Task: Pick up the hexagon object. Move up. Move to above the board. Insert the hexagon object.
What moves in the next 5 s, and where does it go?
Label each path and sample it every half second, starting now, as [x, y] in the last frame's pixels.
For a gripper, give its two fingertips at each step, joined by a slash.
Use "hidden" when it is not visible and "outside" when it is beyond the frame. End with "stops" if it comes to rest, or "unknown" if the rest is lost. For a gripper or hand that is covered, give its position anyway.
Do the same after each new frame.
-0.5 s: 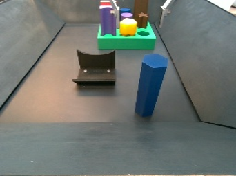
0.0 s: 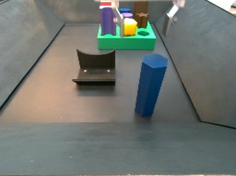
blue hexagonal prism: [150, 85] [150, 84] [150, 84] [150, 84] [149, 80] [151, 74] [151, 52] [147, 26] [142, 3] [138, 0] hidden
gripper: [124, 36]/[161, 35] [132, 62]/[170, 58] [137, 78]/[172, 69] [148, 78]/[163, 74] [147, 72]/[162, 68] [149, 68]/[164, 64] [149, 41]/[167, 39] [141, 9]/[159, 9] outside outside outside

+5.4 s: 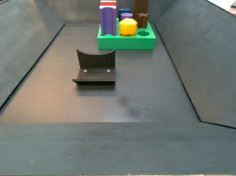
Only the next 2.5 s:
blue hexagonal prism: hidden [142, 0] [147, 0] [147, 9] [146, 14] [144, 18]
gripper: outside outside outside outside [143, 0]/outside [140, 6]/[150, 6]

